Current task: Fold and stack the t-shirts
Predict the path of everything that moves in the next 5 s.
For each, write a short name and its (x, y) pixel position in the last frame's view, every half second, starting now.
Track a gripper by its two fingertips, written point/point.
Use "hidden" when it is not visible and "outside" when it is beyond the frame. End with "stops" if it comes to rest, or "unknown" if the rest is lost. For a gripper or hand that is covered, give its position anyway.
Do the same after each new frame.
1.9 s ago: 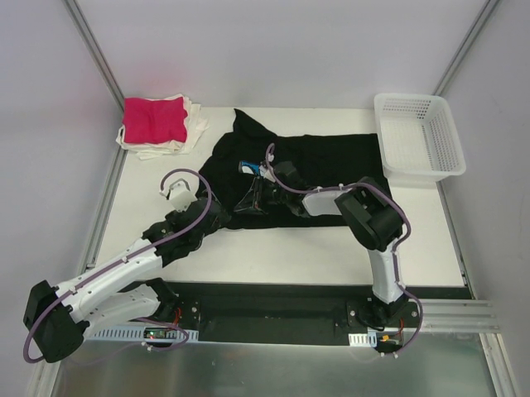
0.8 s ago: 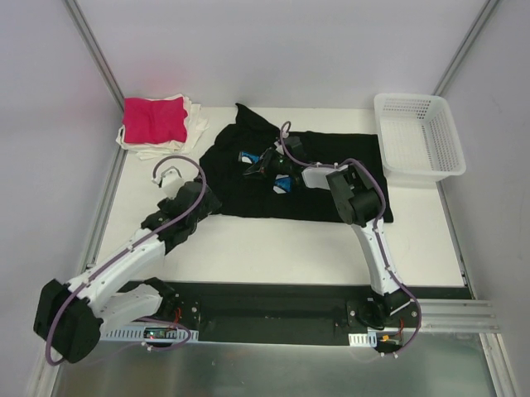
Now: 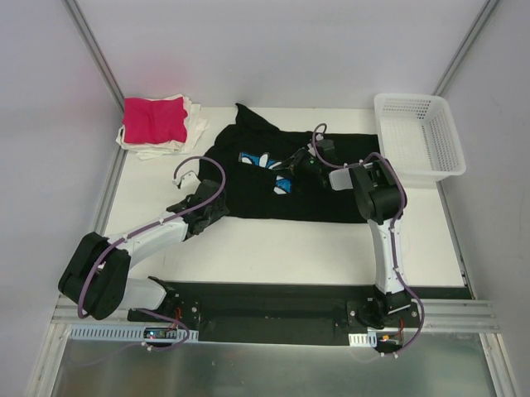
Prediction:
robot's left gripper: (206, 216)/(221, 208) (200, 218)/(215, 208) (196, 213)/(210, 204) (199, 209)/(212, 202) (202, 202)/(203, 201) (201, 202)/(203, 201) (202, 202)/(203, 201) (199, 193)/(201, 193) (195, 190)/(197, 189) (192, 198)/(195, 197) (192, 217)/(195, 215)
robot's right gripper: (272, 169)/(273, 171) (284, 167)/(284, 169) (295, 162)/(296, 164) (309, 153)/(309, 155) (317, 154)/(317, 156) (291, 161)/(291, 163) (239, 184)/(240, 186) (245, 190)/(246, 192) (257, 192)/(258, 194) (262, 191)/(263, 193) (275, 190)/(276, 193)

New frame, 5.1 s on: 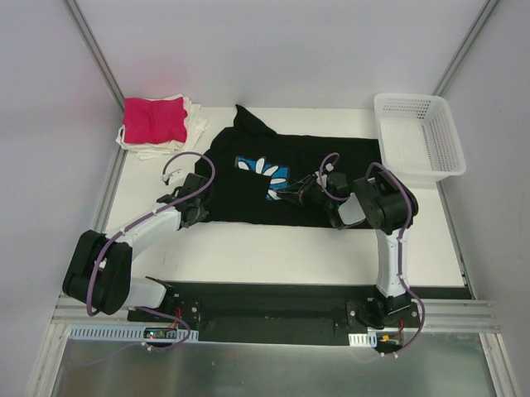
black t-shirt with blue daisy print: (287, 176) (287, 176) (287, 176) (287, 176) (287, 176) (287, 176) (287, 176) (287, 176) (289, 187) (295, 203) (295, 203)
robot's left gripper: (192, 217)/(195, 215) (184, 206)/(201, 197) (205, 189)/(220, 180) (227, 194)/(241, 187) (226, 173)/(244, 173) (239, 169)/(259, 173) (234, 200)/(257, 207) (237, 180)/(260, 187) (228, 176)/(252, 181) (222, 178)/(247, 181) (237, 165)/(259, 170)
robot's right gripper: (277, 190)/(277, 193) (259, 174)/(259, 176) (235, 179)/(236, 182) (242, 175)/(243, 178) (262, 166)/(264, 171) (329, 161)/(339, 164) (320, 207)/(329, 211) (312, 193)/(319, 198) (315, 210)/(321, 215) (327, 232)/(334, 237) (325, 200)/(332, 206)

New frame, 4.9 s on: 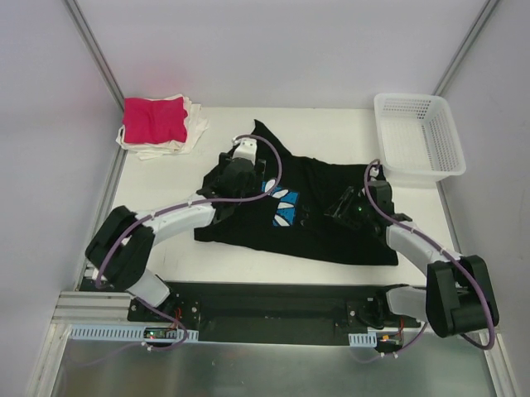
black t-shirt with blue daisy print: (295, 203) (295, 203) (295, 203) (295, 203) (280, 203) (272, 205) stops
robot's left gripper: (232, 169)/(255, 174) (241, 157)/(262, 161) (243, 160)/(263, 160) (242, 167)/(261, 164) (219, 171)/(237, 162) (195, 191)/(213, 181) (199, 161)/(219, 153) (213, 128)/(230, 128) (202, 126)/(220, 127) (212, 127)/(228, 123) (215, 132)/(230, 125)
robot's right gripper: (326, 213)/(333, 218) (323, 173)/(331, 178) (334, 162)/(346, 167) (346, 150)/(357, 155) (367, 142)/(378, 149) (367, 141)/(378, 149) (360, 146)/(368, 153) (348, 154)/(354, 159) (349, 154)/(355, 159) (349, 159)/(354, 164) (349, 160)/(354, 164)

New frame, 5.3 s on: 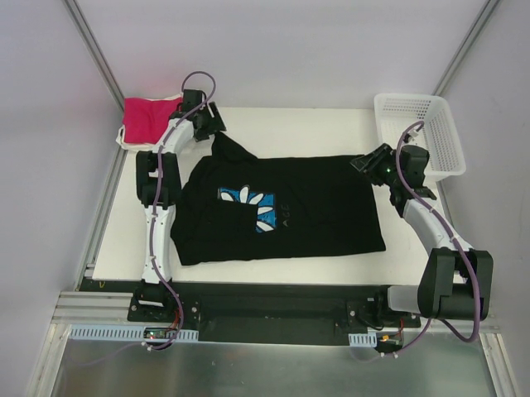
black t-shirt with blue daisy print: (272, 205) (272, 205) (272, 205) (272, 205) (272, 205) (271, 202) (270, 201) (270, 201) (268, 199) (264, 196) (261, 194)
robot's left gripper: (210, 136)/(225, 129) (209, 137)/(222, 130) (214, 132)/(221, 128) (220, 132)/(221, 131) (221, 131)/(222, 130) (218, 114)/(218, 114) (217, 110)/(218, 110) (216, 114)/(216, 114) (210, 112)/(210, 112) (199, 107)/(199, 107) (194, 107)/(195, 107)
robot's right gripper: (352, 161)/(357, 166) (353, 161)/(357, 166) (354, 161)/(358, 165) (354, 163)/(357, 166) (343, 176)/(345, 178) (332, 185)/(334, 187) (330, 157)/(335, 161) (349, 139)/(356, 144) (352, 142)/(358, 147) (348, 147)/(355, 152) (349, 133)/(356, 138)

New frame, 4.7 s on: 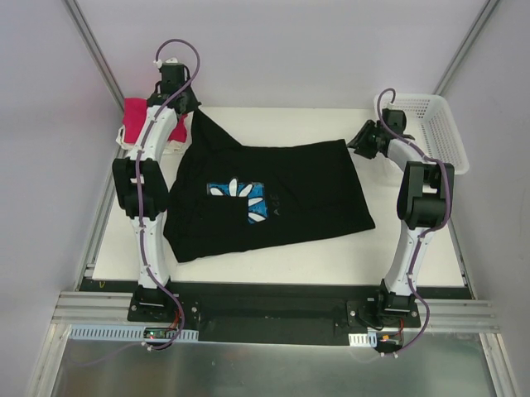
robot's left gripper: (195, 105)/(195, 105) (194, 109)/(195, 109) (195, 110)/(195, 109) (195, 110)/(195, 110) (195, 110)/(195, 110) (195, 109)/(195, 109) (195, 109)/(195, 108) (196, 116)/(196, 116) (192, 109)/(193, 109) (190, 104)/(190, 103) (188, 109)/(189, 109)
robot's right gripper: (349, 146)/(355, 151) (346, 133)/(353, 138) (339, 137)/(346, 142) (338, 134)/(344, 138) (338, 136)/(344, 140) (339, 139)/(345, 143) (344, 143)/(344, 143) (345, 138)/(345, 138) (350, 138)/(350, 138) (353, 134)/(353, 134) (353, 135)/(353, 135)

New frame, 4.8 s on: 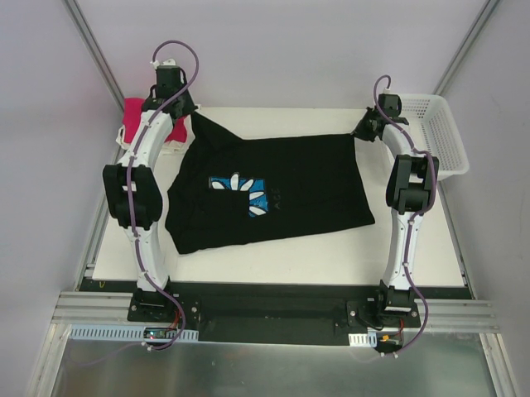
black t-shirt with blue daisy print: (263, 187) (263, 188) (264, 192) (266, 195) (267, 195) (268, 196) (269, 198) (269, 201) stops
robot's left gripper: (190, 107)/(190, 107) (184, 113)/(185, 113) (186, 124)/(187, 124) (186, 144)/(186, 144) (186, 148)/(187, 148) (184, 152)/(185, 152) (182, 160)/(183, 160) (180, 172)/(180, 171) (182, 177)/(183, 177) (185, 181)/(186, 181) (190, 187)/(191, 187)
robot's right gripper: (354, 135)/(354, 135) (354, 142)/(354, 142) (358, 137)/(358, 137) (356, 148)/(356, 148) (361, 140)/(361, 140) (363, 140)/(363, 140) (363, 145)/(363, 145) (362, 151)/(362, 151) (364, 152)/(364, 152) (364, 160)/(364, 160) (365, 164)/(365, 164)

